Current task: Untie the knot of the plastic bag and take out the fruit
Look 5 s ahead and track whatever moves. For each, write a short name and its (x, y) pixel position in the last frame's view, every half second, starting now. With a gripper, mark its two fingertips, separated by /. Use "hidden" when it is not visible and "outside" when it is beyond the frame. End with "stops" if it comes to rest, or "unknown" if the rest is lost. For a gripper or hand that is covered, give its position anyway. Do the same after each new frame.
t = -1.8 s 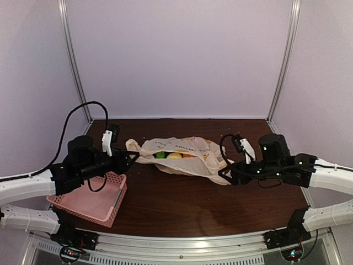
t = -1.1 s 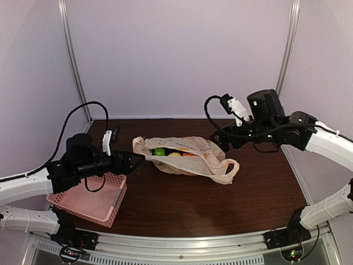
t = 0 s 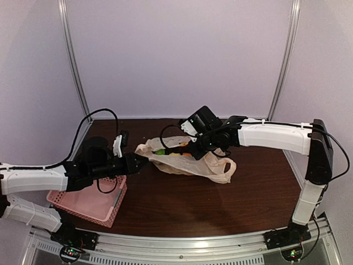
translucent plastic bag: (186, 157) (196, 137) (206, 155) (207, 161) (206, 165) (207, 165) (204, 165) (197, 167) (194, 169) (194, 172) (196, 172)
yellow pear: (175, 158) hidden hidden hidden (198, 163) (197, 164) (196, 166) (196, 170) (195, 172) hidden (199, 175)
small green watermelon: (161, 155) hidden hidden (203, 150) (198, 154) (195, 154) (192, 155) (186, 157) hidden (184, 160) (184, 160)
red apple: hidden (200, 167) (203, 177) (203, 180) (199, 182) (199, 182) (199, 182) (201, 182) (200, 184) hidden (209, 184)
orange-red fruit: (188, 156) hidden hidden hidden hidden hidden hidden (208, 177) hidden hidden hidden
robot's left gripper: (144, 160)/(148, 159) (136, 138)/(136, 138) (118, 149)/(129, 150) (133, 136)/(145, 142) (159, 136)/(170, 145) (171, 151)/(175, 156) (169, 138)/(169, 138) (155, 138)/(155, 138) (153, 139)/(153, 139) (150, 138)/(150, 138) (146, 136)/(146, 136)
robot's right gripper: (191, 149)/(193, 147) (222, 103)/(222, 103) (221, 125)/(221, 125) (214, 127)/(214, 127) (210, 133)/(210, 133) (210, 134)/(210, 134) (210, 132)/(219, 128) (194, 114)/(209, 106) (163, 142)/(176, 133) (186, 179)/(199, 170) (214, 198)/(232, 184)

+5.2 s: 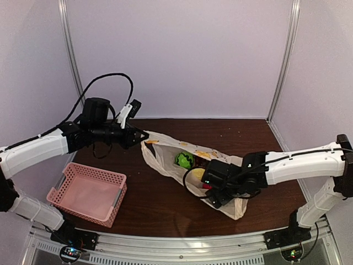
yellow pear: (199, 175) hidden hidden hidden hidden (190, 156) (191, 149) (191, 139) (190, 143) (187, 149) (186, 150)
robot's left gripper: (148, 136)/(148, 136) (151, 137)/(151, 137) (151, 137)/(151, 137) (151, 137)/(151, 137) (152, 139)/(152, 139) (152, 138)/(152, 138) (150, 138)/(150, 138) (133, 120)/(145, 132) (164, 135)/(171, 165) (177, 133)/(184, 166) (184, 139)/(188, 162)
robot's right gripper: (212, 197)/(231, 183) (190, 169)/(206, 162) (188, 168)/(204, 162) (189, 173)/(207, 168) (189, 175)/(203, 170) (182, 160)/(196, 155) (178, 150)/(187, 145) (179, 139)/(186, 134) (177, 145)/(177, 142) (175, 152)/(174, 148) (174, 152)/(172, 148)

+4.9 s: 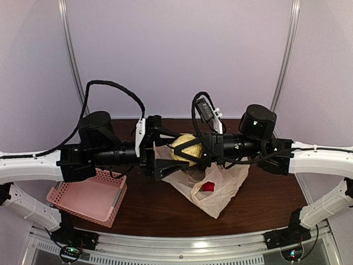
yellow pear: (186, 150) (185, 153) (157, 149) (115, 167) (113, 184) (113, 186) stops
robot's left gripper: (184, 138)/(188, 163) (184, 142)/(187, 164) (152, 142)/(161, 155) (107, 167)/(119, 167) (105, 182)/(118, 181) (106, 184)/(119, 183) (106, 183)/(121, 182) (103, 179)/(119, 177) (113, 156)/(126, 157) (146, 155)/(159, 159) (157, 166)/(164, 167)
robot's right gripper: (174, 152)/(173, 148) (174, 149)/(176, 144) (204, 123)/(217, 122) (215, 130)/(235, 129) (216, 132)/(235, 132) (215, 133)/(234, 133) (215, 134)/(234, 133) (199, 153)/(212, 148) (179, 171)/(189, 166) (180, 174)/(190, 169) (181, 161)/(194, 157)

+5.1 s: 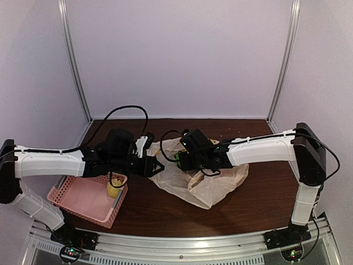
small green watermelon: (183, 160) hidden hidden (187, 160) (188, 163) (181, 158) (173, 154) (170, 152) (169, 154) (167, 156) (121, 155)
robot's left gripper: (158, 167)/(163, 167) (161, 167)/(161, 167) (160, 166)/(160, 166) (159, 164)/(159, 164) (146, 152)/(161, 156) (145, 138)/(154, 144) (165, 144)/(169, 150) (168, 143)/(170, 147) (169, 145)/(171, 149) (168, 148)/(171, 151) (109, 140)/(121, 139)
robot's right gripper: (181, 160)/(194, 156) (176, 158)/(192, 154) (176, 157)/(189, 153) (183, 155)/(197, 150) (188, 158)/(197, 152) (187, 150)/(193, 143) (176, 151)/(181, 142) (172, 156)/(177, 145) (172, 158)/(177, 147) (171, 157)/(180, 143) (200, 138)/(216, 129)

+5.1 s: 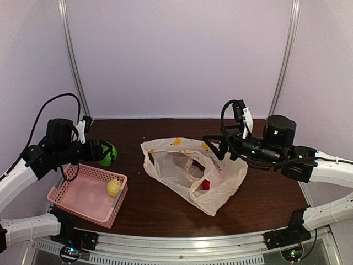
translucent plastic bag: (196, 172) (196, 172) (196, 172) (196, 172) (196, 172) (196, 172) (196, 172) (196, 172) (197, 172) (198, 169) (200, 162)
yellow pear: (114, 188) (114, 188) (114, 188) (114, 188) (114, 188) (113, 190) (103, 198) stops
small green watermelon: (106, 154) (97, 177) (97, 184) stops
red apple: (206, 184) (206, 184) (206, 184) (206, 184) (206, 184) (206, 184) (206, 184) (206, 184) (206, 184) (206, 182) (209, 178)
dark purple grapes: (199, 164) (199, 164) (199, 164) (199, 164) (199, 164) (199, 164) (199, 164) (199, 164) (199, 164) (200, 162) (204, 158)
robot's left gripper: (99, 149)/(111, 147) (88, 174)/(102, 171) (88, 181)/(101, 176) (90, 180)/(103, 176) (89, 182)/(104, 176) (86, 181)/(103, 175) (84, 167)/(101, 162) (119, 153)/(130, 153) (140, 165)/(153, 166) (154, 170)/(154, 170) (149, 162)/(149, 162)
robot's right gripper: (204, 137)/(220, 129) (211, 138)/(227, 132) (213, 137)/(229, 131) (213, 137)/(229, 132) (212, 137)/(229, 132) (212, 138)/(229, 132) (210, 144)/(228, 137) (197, 155)/(218, 146) (193, 159)/(210, 152) (209, 149)/(209, 149) (229, 132)/(231, 132)

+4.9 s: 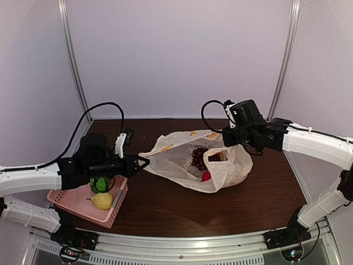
translucent plastic bag: (200, 161) (201, 165) (200, 168) (199, 168) (199, 171) (199, 173) (198, 170) (196, 164) (190, 162) (188, 157) (189, 157)
red apple: (208, 178) (210, 180) (210, 184) (213, 183) hidden hidden hidden (197, 163) (193, 163) (194, 162) (196, 163)
orange-red fruit: (221, 159) (216, 172) hidden (220, 179) hidden hidden hidden hidden hidden hidden hidden
robot's left gripper: (148, 161)/(148, 161) (160, 166)/(160, 166) (162, 167)/(162, 167) (161, 166)/(161, 166) (159, 172)/(159, 172) (159, 172)/(159, 172) (159, 172)/(159, 172) (161, 173)/(161, 173) (145, 157)/(157, 163) (177, 153)/(186, 168) (180, 154)/(193, 171)
robot's right gripper: (228, 131)/(228, 131) (217, 130)/(232, 124) (185, 164)/(195, 158) (195, 176)/(209, 169) (210, 177)/(226, 170) (206, 179)/(223, 172) (206, 180)/(220, 175) (191, 160)/(204, 157) (186, 162)/(196, 158) (187, 159)/(196, 156) (192, 159)/(199, 158)

